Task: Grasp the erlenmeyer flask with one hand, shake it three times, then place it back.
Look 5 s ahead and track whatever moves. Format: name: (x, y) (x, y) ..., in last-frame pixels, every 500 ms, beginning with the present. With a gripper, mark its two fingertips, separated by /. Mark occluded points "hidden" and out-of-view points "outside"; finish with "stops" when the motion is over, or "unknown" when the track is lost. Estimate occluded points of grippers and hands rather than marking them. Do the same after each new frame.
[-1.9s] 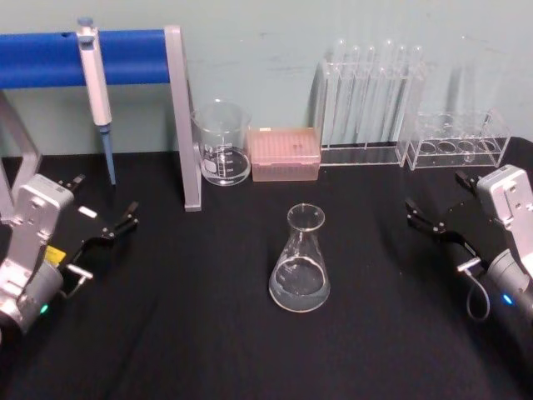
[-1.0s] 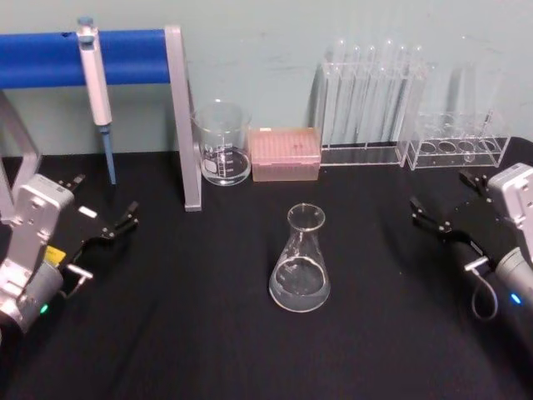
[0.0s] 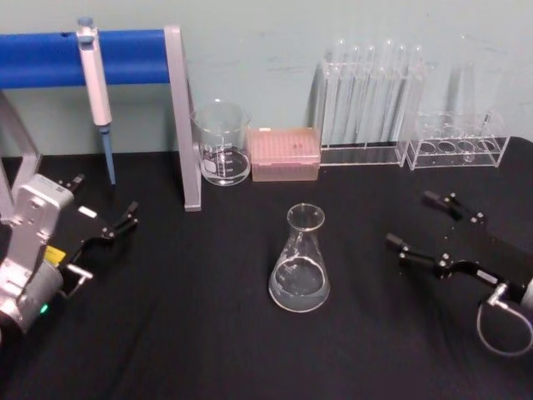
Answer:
robot's right gripper: (394, 239)/(430, 198) (355, 252)/(383, 209) (327, 254)/(350, 211) (304, 257)/(326, 215) (294, 251)/(315, 211) (291, 248)/(313, 209) (291, 247)/(314, 208) (291, 247)/(313, 209) (292, 244)/(311, 211) (297, 236)/(307, 218) (297, 235)/(308, 218)

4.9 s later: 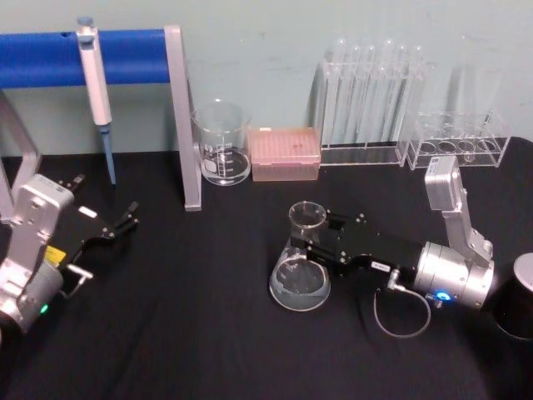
glass erlenmeyer flask: (301, 261) (312, 231) (347, 170) (380, 163) (366, 166) (324, 185) (282, 205) (342, 170) (414, 153) (399, 157) (325, 185)
robot's right gripper: (297, 236)/(307, 218) (310, 206)/(322, 190) (351, 139)/(369, 127) (383, 133)/(404, 122) (369, 136)/(390, 125) (305, 165)/(320, 147) (282, 179)/(295, 158) (334, 143)/(352, 127) (422, 121)/(444, 110) (413, 125)/(434, 114) (322, 158)/(338, 141)

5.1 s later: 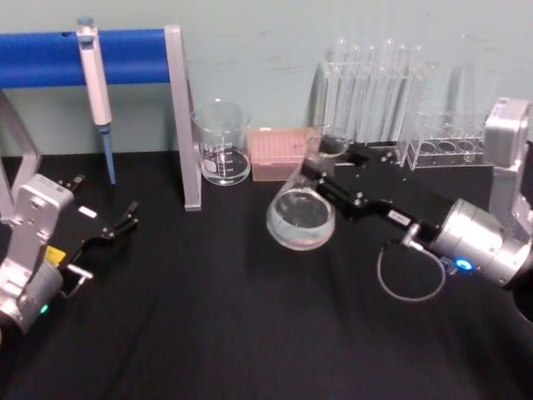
glass erlenmeyer flask: (308, 192) (299, 195) (358, 176) (384, 169) (359, 177) (335, 186) (320, 192) (314, 198) (313, 217) (310, 244) (306, 263)
robot's right gripper: (310, 164)/(326, 146) (300, 167)/(314, 148) (353, 146)/(370, 131) (423, 134)/(444, 123) (411, 135)/(431, 123) (340, 155)/(357, 139) (317, 166)/(332, 148) (314, 168)/(329, 150) (313, 190)/(326, 171) (308, 221)/(318, 201) (303, 239)/(312, 220)

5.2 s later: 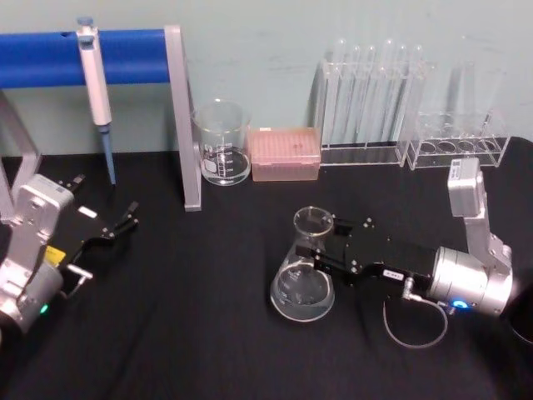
robot's right gripper: (302, 244)/(310, 224) (300, 249)/(308, 230) (298, 252)/(306, 233) (298, 254)/(307, 235) (298, 254)/(306, 234) (298, 254)/(306, 234) (294, 262)/(310, 227) (293, 266)/(312, 224) (293, 266)/(312, 224) (312, 274)/(329, 230) (362, 266)/(384, 225)

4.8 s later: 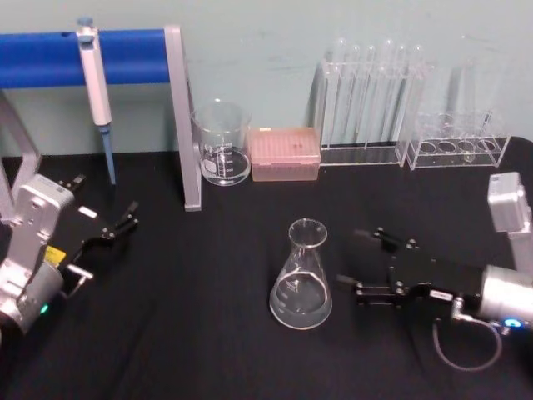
robot's right gripper: (341, 280)/(359, 237) (375, 219)/(406, 185) (366, 168)/(406, 141) (373, 184)/(416, 167) (369, 198)/(411, 182) stops

